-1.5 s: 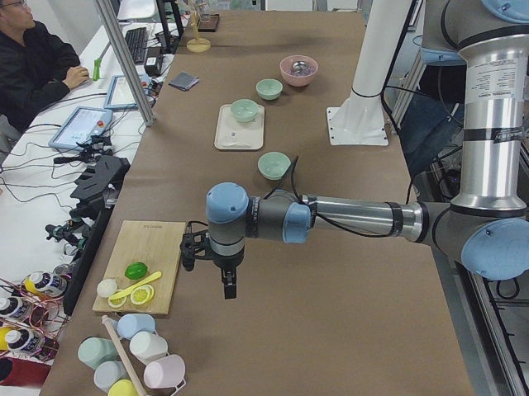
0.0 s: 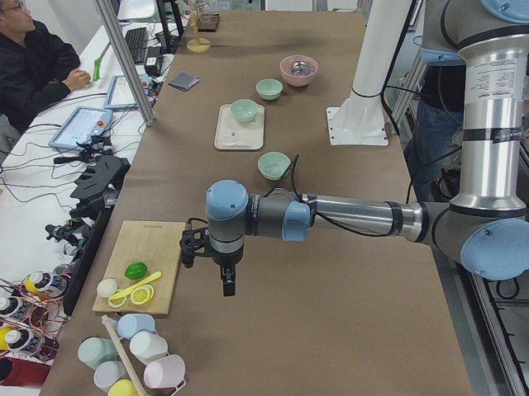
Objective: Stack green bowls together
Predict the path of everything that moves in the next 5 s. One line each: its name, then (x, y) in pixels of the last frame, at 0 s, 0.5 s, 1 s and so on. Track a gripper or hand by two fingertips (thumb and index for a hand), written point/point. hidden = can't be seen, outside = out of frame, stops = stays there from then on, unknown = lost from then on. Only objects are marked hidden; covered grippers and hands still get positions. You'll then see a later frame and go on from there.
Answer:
robot's left gripper: (228, 292)/(226, 262) (228, 292)/(227, 262) (230, 294)/(228, 264) (230, 290)/(229, 260) (230, 285)/(229, 256) (226, 270)/(228, 242) (222, 219)/(229, 194) (230, 184)/(233, 163) (246, 179)/(249, 160) (262, 177)/(265, 159) (266, 182)/(269, 166)

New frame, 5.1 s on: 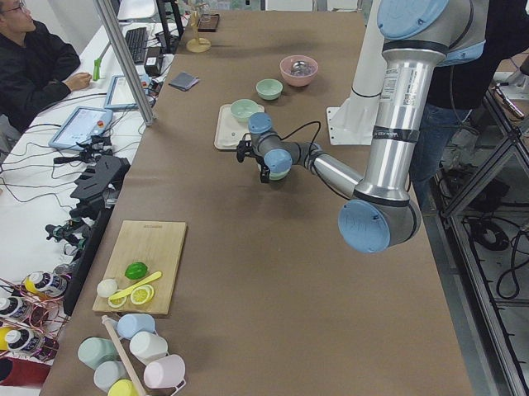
green bowl: (274, 166) (273, 162) (271, 157) (264, 149) (257, 140) (252, 134) (250, 133) (250, 132) (249, 131) (249, 130) (244, 115)
green bowl: (269, 89) (269, 89) (269, 89) (269, 89) (269, 89) (269, 89) (269, 89) (264, 86) (260, 83) (256, 79) (244, 71)
hand on the right: outside outside outside outside outside (123, 36)/(132, 34) (102, 41)/(110, 36) (103, 46)/(111, 42) (105, 51)/(112, 48) (107, 57)/(114, 53) (107, 57)/(114, 54)
robot's left gripper: (267, 182)/(269, 166) (271, 179)/(272, 174) (268, 168)/(268, 167) (258, 155)/(258, 155) (253, 148)/(253, 147) (250, 146)/(250, 145) (249, 145)/(249, 144) (248, 145)/(248, 144) (248, 146)/(248, 145) (246, 142)/(246, 141) (239, 122)/(239, 122)
robot's right gripper: (250, 6)/(250, 1) (250, 7)/(250, 2) (245, 8)/(245, 2) (236, 28)/(232, 23) (236, 52)/(229, 48) (247, 71)/(238, 69) (259, 82)/(249, 81) (263, 86)/(254, 85) (261, 88)/(258, 87) (248, 77)/(248, 77) (233, 65)/(233, 65)

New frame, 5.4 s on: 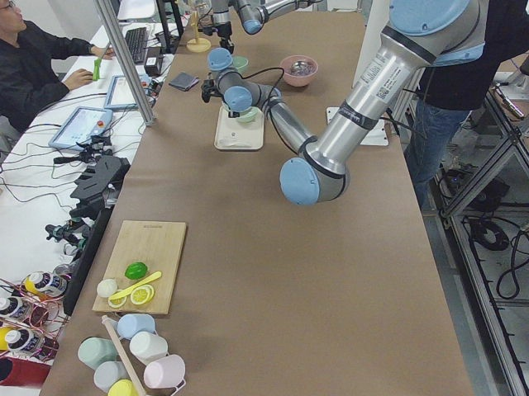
green bowl: (236, 65) (228, 61) (227, 60) (226, 60) (226, 59) (227, 63) (230, 73) (233, 81) (237, 88) (240, 94) (242, 100)
hand on the right: (107, 57)/(114, 54) (107, 57)/(114, 54) (107, 57)/(114, 54) (107, 58)/(115, 54) (107, 58)/(115, 54) (107, 58)/(115, 54) (107, 58)/(115, 54) (107, 58)/(115, 54) (106, 60)/(114, 54) (96, 57)/(103, 50) (52, 40)/(53, 32)
robot's left gripper: (236, 111)/(236, 110) (236, 111)/(237, 110) (244, 110)/(244, 109) (244, 110)/(244, 109) (241, 112)/(242, 108) (232, 117)/(233, 99) (222, 124)/(222, 106) (219, 130)/(219, 111) stops
robot's right gripper: (227, 60)/(227, 60) (223, 57)/(223, 56) (223, 56)/(223, 56) (223, 56)/(223, 56) (223, 56)/(222, 56) (222, 56)/(222, 56) (225, 64)/(225, 64) (233, 79)/(233, 79) (238, 87)/(238, 86) (237, 90)/(237, 90) (237, 92)/(237, 92)

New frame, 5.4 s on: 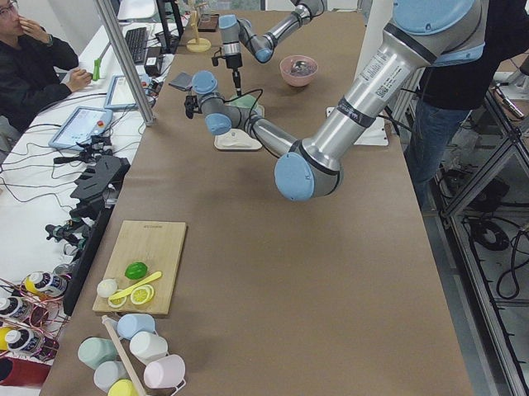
robot's left gripper: (219, 132)/(219, 113) (219, 132)/(219, 113) (213, 138)/(212, 119) (172, 173)/(177, 153) (148, 218)/(161, 197) (183, 269)/(193, 244) (200, 273)/(206, 245) (208, 261)/(212, 233) (218, 270)/(220, 242) stops
robot's right gripper: (238, 95)/(238, 94) (235, 90)/(235, 88) (228, 69)/(230, 68) (220, 49)/(221, 45) (228, 35)/(227, 26) (244, 18)/(243, 10) (253, 7)/(255, 1) (255, 1)/outside stops

